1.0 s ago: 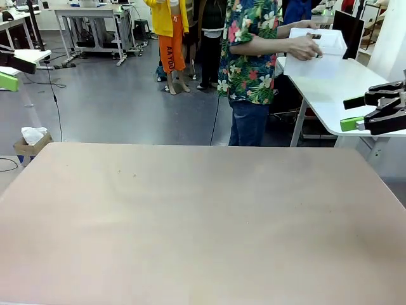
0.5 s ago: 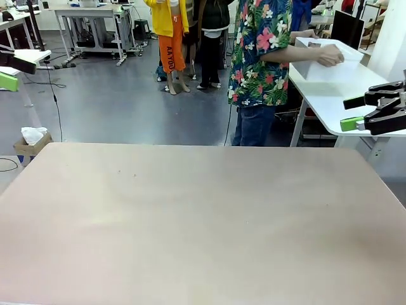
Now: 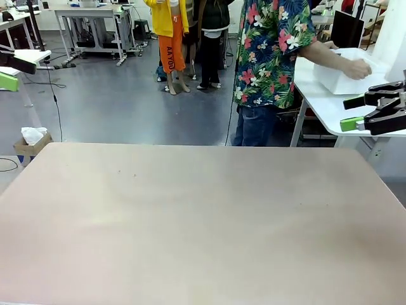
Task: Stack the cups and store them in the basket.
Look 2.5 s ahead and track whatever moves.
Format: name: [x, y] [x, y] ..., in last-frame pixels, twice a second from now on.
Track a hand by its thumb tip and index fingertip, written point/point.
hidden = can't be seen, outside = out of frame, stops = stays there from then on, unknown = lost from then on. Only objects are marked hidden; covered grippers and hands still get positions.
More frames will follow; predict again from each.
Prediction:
hand on the right: [366, 62]/[370, 73] [367, 68]/[371, 79] [343, 76]/[342, 86] [263, 116]/[259, 123] stops
hand on the left: [331, 47]/[338, 49] outside [304, 55]/[308, 60] outside outside outside

